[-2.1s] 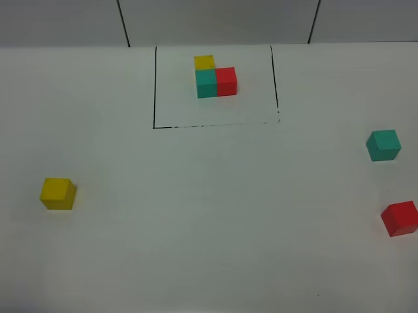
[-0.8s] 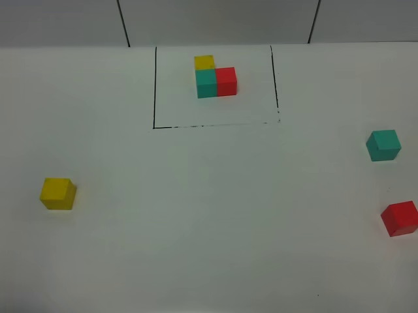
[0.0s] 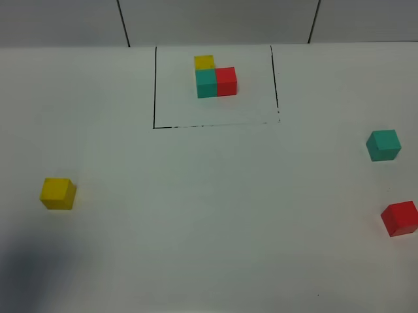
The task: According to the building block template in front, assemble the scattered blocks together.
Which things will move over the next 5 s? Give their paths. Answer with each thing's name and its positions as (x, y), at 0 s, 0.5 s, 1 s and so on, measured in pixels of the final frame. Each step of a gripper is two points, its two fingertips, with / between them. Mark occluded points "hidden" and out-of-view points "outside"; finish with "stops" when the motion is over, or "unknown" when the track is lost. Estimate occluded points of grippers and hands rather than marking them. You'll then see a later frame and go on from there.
yellow cube: (58, 194) (58, 194) (58, 194) (58, 194) (58, 194) (55, 194) (65, 178) (107, 141) (155, 123) (181, 130) (202, 137)
left gripper: outside outside (54, 189)/(5, 191) (72, 195)/(18, 198) (79, 199)/(28, 202) (69, 202)/(37, 203) (76, 186)/(46, 182) (115, 151)/(91, 143) (161, 133)/(145, 124) (186, 141)/(174, 128) (204, 148)/(197, 131)

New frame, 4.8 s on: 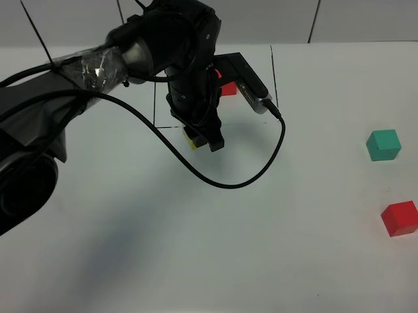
yellow cube: (197, 135) (208, 141) (211, 148) (214, 156) (214, 161) stops
left gripper: (201, 145)/(191, 130) (208, 152)/(205, 134) (211, 159)/(209, 141) (214, 167)/(213, 149) (214, 173)/(214, 154) (213, 175)/(214, 156) (212, 176)/(214, 155) (212, 182)/(214, 150) (215, 175)/(216, 140) (216, 148)/(210, 117) (179, 115)/(156, 91)

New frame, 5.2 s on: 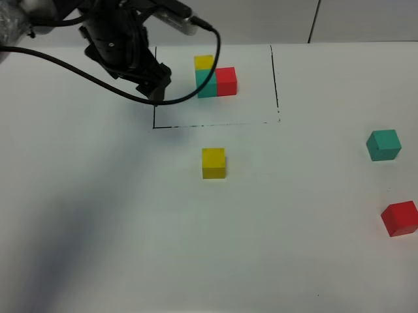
left gripper: (157, 103)/(125, 82) (76, 115)/(22, 102) (24, 136)/(6, 129) outside outside outside outside outside outside outside outside

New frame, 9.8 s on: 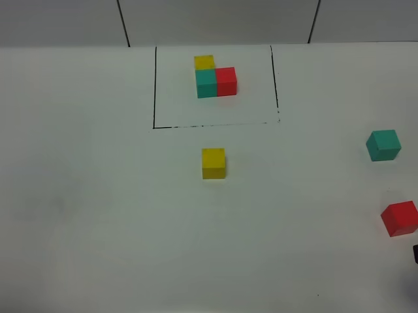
teal cube: (383, 145) (383, 145) (383, 145) (383, 145) (383, 145) (383, 145) (383, 145) (386, 145) (393, 136) (403, 134) (362, 149)
right gripper: (415, 257)/(417, 271) (417, 223)/(417, 233) (400, 166)/(417, 171) (395, 140)/(417, 138) (386, 149)/(417, 144) (378, 152)/(417, 146) (370, 155)/(417, 148) (373, 156)/(408, 151) (382, 148)/(410, 146) (388, 145)/(417, 143) (348, 161)/(381, 157)

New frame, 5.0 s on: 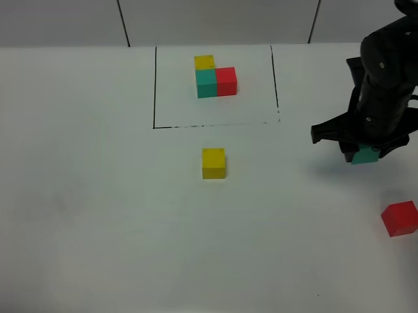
teal cube: (362, 149) (328, 182) (269, 196) (226, 200) (214, 197) (215, 195) (215, 193) (215, 191) (215, 186) stops
right gripper: (348, 161)/(381, 157) (312, 194)/(345, 191) (254, 208)/(285, 204) (211, 213)/(241, 208) (199, 209)/(229, 205) (200, 207)/(229, 204) (200, 206)/(230, 204) (200, 204)/(230, 202) (200, 199)/(229, 198) (200, 199)/(229, 197) (201, 196)/(231, 194)

